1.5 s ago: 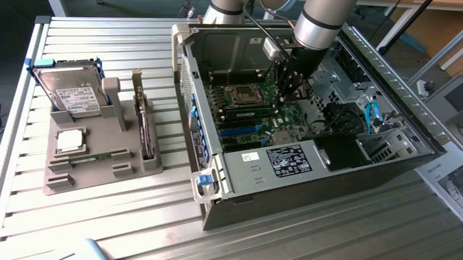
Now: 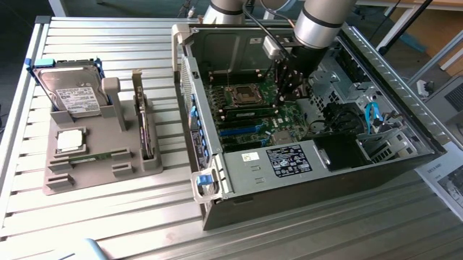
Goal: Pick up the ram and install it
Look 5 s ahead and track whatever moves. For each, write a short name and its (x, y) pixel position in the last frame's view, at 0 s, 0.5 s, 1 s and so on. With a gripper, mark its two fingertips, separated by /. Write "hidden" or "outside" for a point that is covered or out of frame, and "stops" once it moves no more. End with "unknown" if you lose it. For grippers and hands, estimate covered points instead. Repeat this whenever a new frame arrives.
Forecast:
black robot gripper: (275, 103)/(278, 103) (270, 104)/(273, 104) (266, 104)/(268, 104) (261, 104)/(264, 104) (256, 105)/(259, 105) (252, 105)/(255, 105) (250, 105)/(253, 105) stops

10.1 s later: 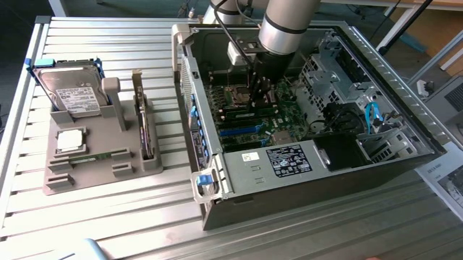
black robot gripper: (249, 108)/(252, 108) (250, 106)/(253, 106) (249, 105)/(252, 105) (244, 105)/(247, 105) (240, 106)/(243, 106) (236, 106)/(239, 106) (233, 106)/(236, 106) (232, 107)/(235, 107) stops

